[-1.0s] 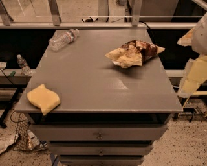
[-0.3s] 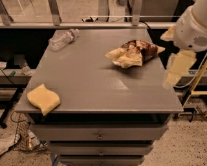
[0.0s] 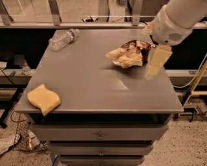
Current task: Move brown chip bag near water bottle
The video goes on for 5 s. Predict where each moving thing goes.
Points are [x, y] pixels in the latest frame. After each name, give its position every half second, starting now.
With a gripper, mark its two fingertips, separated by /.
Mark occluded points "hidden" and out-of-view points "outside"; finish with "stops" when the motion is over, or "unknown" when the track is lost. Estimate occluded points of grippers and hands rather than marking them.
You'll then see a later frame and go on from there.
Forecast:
brown chip bag: [135, 54] [135, 54] [135, 54] [134, 53] [133, 53] [128, 50] [126, 48] [126, 49] [119, 45] [106, 39] [97, 36]
robot gripper with yellow fingers: [148, 77]/[143, 33] [133, 73]/[127, 32] [127, 73]/[125, 35] [126, 72]/[124, 43] [123, 69]/[124, 58] [117, 56]/[118, 50] [116, 50]/[117, 47] [115, 51]/[117, 47] [108, 46]/[110, 42] [97, 38]/[98, 35] [88, 35]/[90, 33]

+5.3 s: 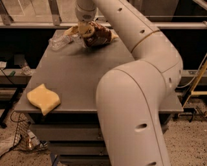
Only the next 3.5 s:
brown chip bag: [92, 34] [87, 34] [85, 35] [84, 35] [83, 36] [84, 37] [85, 38] [86, 39]
robot gripper with yellow fingers: [82, 34]/[84, 31] [78, 34]/[80, 31] [76, 34]/[77, 31] [75, 35]/[77, 32] [75, 36]/[76, 33] [78, 41]/[79, 31] [82, 45]/[82, 28] [84, 48]/[84, 27]

